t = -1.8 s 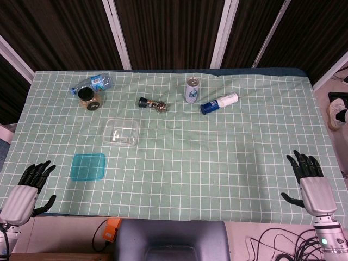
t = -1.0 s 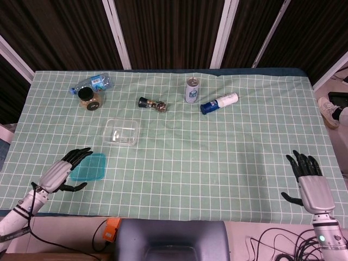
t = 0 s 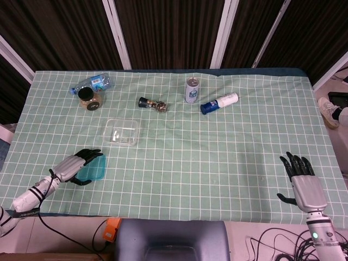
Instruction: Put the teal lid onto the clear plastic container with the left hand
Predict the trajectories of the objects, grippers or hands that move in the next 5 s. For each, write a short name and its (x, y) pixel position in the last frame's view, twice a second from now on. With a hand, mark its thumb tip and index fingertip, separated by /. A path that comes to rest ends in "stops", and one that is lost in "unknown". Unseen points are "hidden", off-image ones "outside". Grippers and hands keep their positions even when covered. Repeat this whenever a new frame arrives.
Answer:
teal plastic lid: (88, 167) (88, 167) (88, 167) (87, 166) (85, 166) (89, 159) (105, 144) (119, 134) (122, 131) stops
left robot hand: (91, 181)/(103, 154) (89, 180)/(101, 154) (90, 181)/(101, 155) (89, 180)/(99, 155) (87, 180)/(97, 152) (89, 174)/(101, 144) (103, 159)/(117, 129) (117, 147)/(131, 118) (121, 144)/(133, 116) stops

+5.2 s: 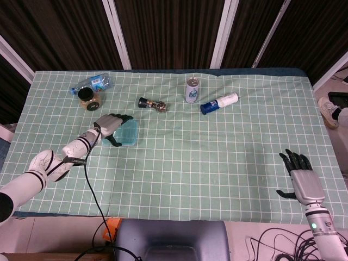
robot's left hand: (122, 137) (120, 138) (119, 139) (118, 141) (118, 142) (119, 141) (123, 137) (125, 132) (128, 129) (130, 131) (127, 133)

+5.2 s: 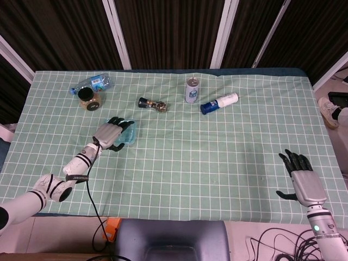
left robot hand: (124, 144)/(134, 122) (123, 145)/(133, 124) (121, 144)/(131, 122) (115, 143)/(125, 120) (113, 149)/(123, 126) (118, 153)/(129, 130) (119, 153)/(129, 131) stops

